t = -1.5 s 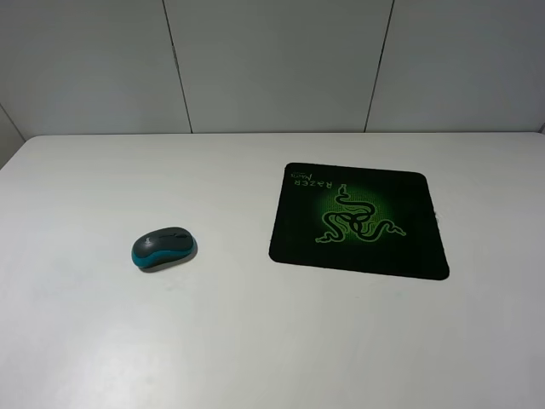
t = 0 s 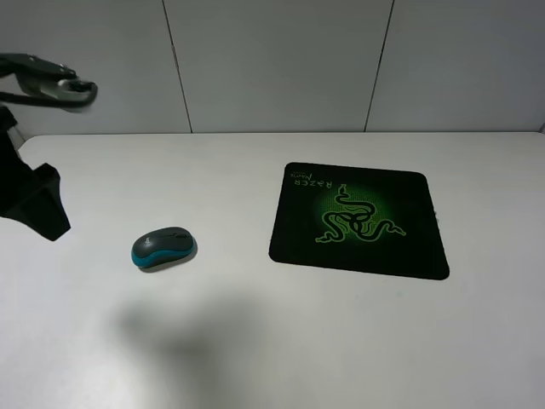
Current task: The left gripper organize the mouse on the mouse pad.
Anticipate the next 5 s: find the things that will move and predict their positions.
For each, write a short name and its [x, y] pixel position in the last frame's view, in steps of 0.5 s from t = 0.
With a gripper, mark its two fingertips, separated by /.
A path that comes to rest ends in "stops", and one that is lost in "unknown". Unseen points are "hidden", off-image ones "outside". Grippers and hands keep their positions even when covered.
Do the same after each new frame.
grey and teal computer mouse: [163, 247] [163, 247] [163, 247] [163, 247] [163, 247] [163, 247] [163, 248] [165, 246] [168, 228] [186, 197] [235, 198]
black robot gripper: [61, 234]/[46, 190] [100, 246]/[87, 205] [137, 252]/[127, 215] [164, 263]/[153, 223] [175, 271]/[160, 230] [175, 276]/[161, 234] [174, 268]/[162, 238] [175, 263]/[164, 236] [175, 245]/[166, 219] [196, 210]/[182, 187] [248, 210]/[231, 189]

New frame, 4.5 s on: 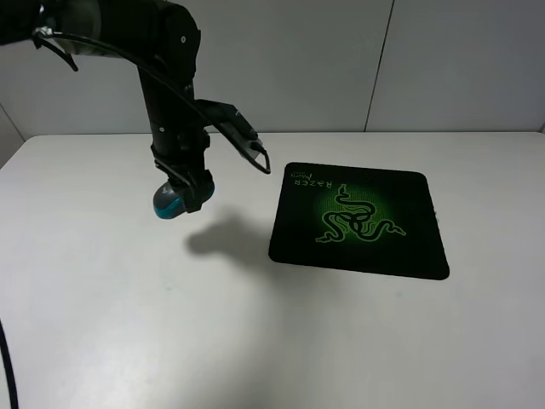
grey and teal computer mouse: [184, 197] [233, 198] [282, 198] [328, 208] [341, 213] [349, 208] stops
black robot gripper: [194, 210]/[181, 187] [246, 210]/[229, 189] [298, 210]/[278, 190] [345, 219]/[322, 200] [358, 225]/[336, 206] [364, 220]/[342, 201] [367, 223]/[341, 199] [371, 227]/[340, 196] [369, 225]/[333, 189] [351, 205]/[306, 166] [332, 186]/[279, 143]

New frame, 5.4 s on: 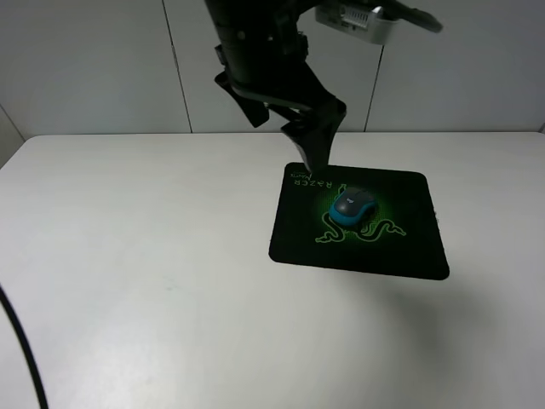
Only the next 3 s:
black robot gripper: [317, 170]/[258, 124] [177, 215]/[124, 158] [20, 262]/[8, 145] outside outside outside outside

